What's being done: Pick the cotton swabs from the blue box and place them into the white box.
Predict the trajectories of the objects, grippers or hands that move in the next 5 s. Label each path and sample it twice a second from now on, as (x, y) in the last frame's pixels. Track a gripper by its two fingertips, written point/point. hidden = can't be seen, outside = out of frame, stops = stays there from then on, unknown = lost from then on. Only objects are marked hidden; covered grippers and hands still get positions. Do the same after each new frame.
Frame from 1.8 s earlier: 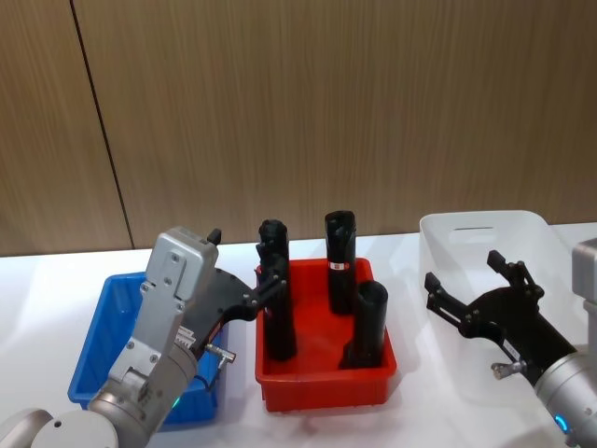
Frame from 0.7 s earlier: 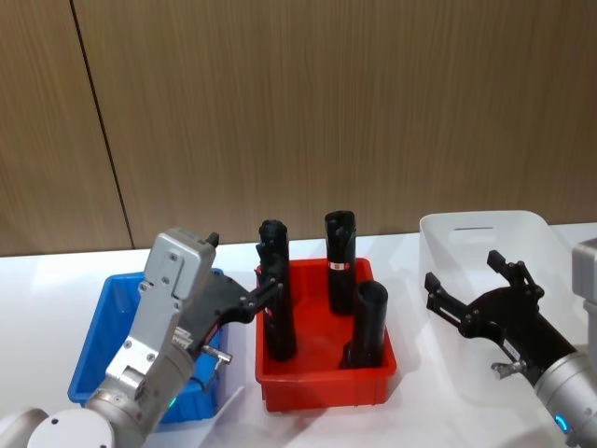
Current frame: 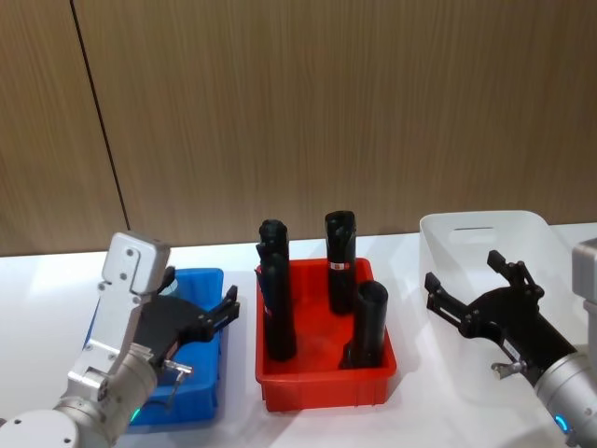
cotton swab jar with blue lid: (154, 355) (154, 355) (154, 355) (154, 355) (154, 355) (154, 355) (154, 355) (154, 352) (155, 335) (169, 298) (204, 282)
robot's left gripper: (169, 277)/(229, 296) (143, 306)/(203, 316) (127, 330)/(186, 333) (128, 336)/(185, 339) (124, 337)/(180, 342) (118, 341)/(174, 346) (120, 344)/(174, 350) (131, 343)/(167, 347) (128, 323)/(165, 327) (141, 287)/(178, 293) (177, 264)/(212, 276)

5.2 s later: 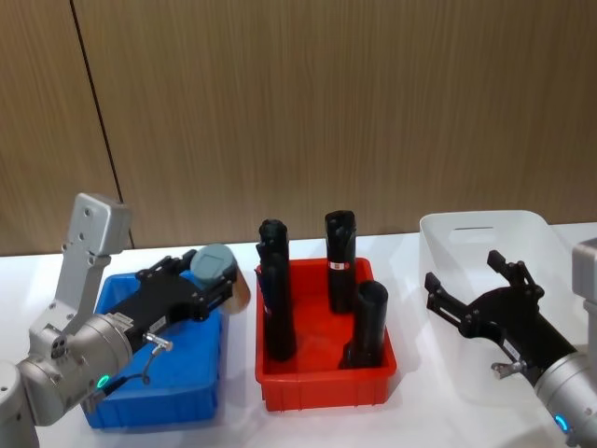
cotton swab jar with blue lid: (220, 278) (264, 288) (300, 314) (322, 334) stops
robot's left gripper: (194, 261)/(228, 275) (238, 265)/(269, 285) (280, 283)/(304, 310) (303, 301)/(323, 332) stops
robot's right gripper: (429, 276)/(489, 254) (429, 276)/(489, 254) (429, 276)/(489, 254) (429, 276)/(489, 254) (428, 276)/(488, 254) (420, 280)/(477, 251) (414, 296)/(464, 257) (407, 315)/(448, 268) (382, 338)/(417, 283) (357, 357)/(387, 296) (342, 369)/(370, 304)

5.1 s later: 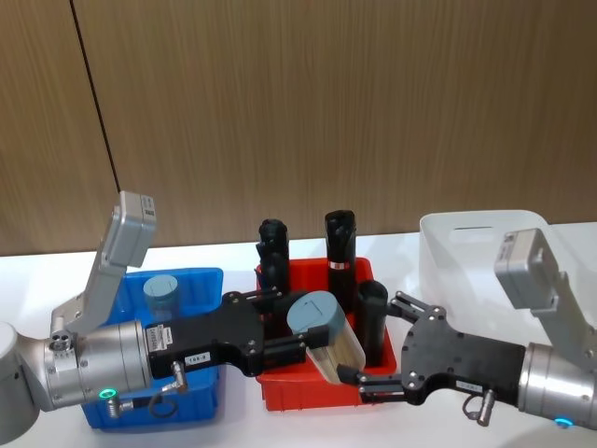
cotton swab jar with blue lid: (326, 337) (326, 337) (326, 337) (323, 339) (323, 339) (341, 327) (384, 299) (439, 264) (477, 257) (511, 296) (536, 352)
robot's right gripper: (339, 370)/(366, 305) (320, 373)/(347, 306) (309, 379)/(335, 310) (311, 367)/(331, 317) (312, 361)/(330, 317) (328, 349)/(346, 307) (373, 316)/(395, 280) (428, 274)/(455, 247) (470, 256)/(500, 237) (483, 265)/(518, 248) (482, 272)/(529, 250)

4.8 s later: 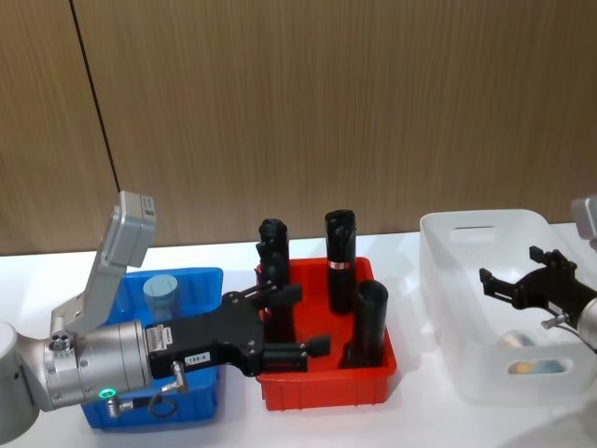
cotton swab jar with blue lid: (531, 355) (545, 349) (543, 349) hidden hidden hidden hidden hidden (544, 349) stops
robot's left gripper: (299, 295)/(326, 344) (298, 293)/(327, 341) (288, 284)/(326, 328) (274, 273)/(319, 313) (257, 261)/(308, 298) (238, 249)/(294, 282) (217, 239)/(278, 268) stops
robot's right gripper: (482, 271)/(528, 250) (476, 273)/(524, 251) (451, 277)/(502, 255) (434, 278)/(490, 255) (429, 276)/(489, 254) (429, 276)/(489, 254) (429, 276)/(489, 254) (429, 276)/(488, 254) (416, 287)/(472, 262) (394, 308)/(444, 278) (377, 315)/(423, 286)

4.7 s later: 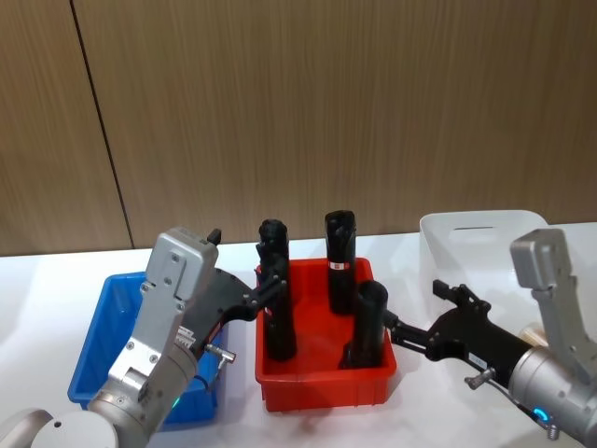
black roll of garbage bags: (368, 326) (368, 326) (368, 326) (369, 325) (370, 324) (367, 315) (382, 269) (433, 214) (474, 205) (486, 244) (486, 285)
robot's right gripper: (386, 314)/(433, 284) (371, 314)/(417, 285) (352, 322)/(396, 294) (341, 322)/(385, 294) (350, 307)/(380, 290) (354, 291)/(373, 281) (367, 238)/(385, 229) (421, 180)/(440, 171) (466, 170)/(485, 161) (474, 199)/(492, 191) (470, 215)/(506, 200)

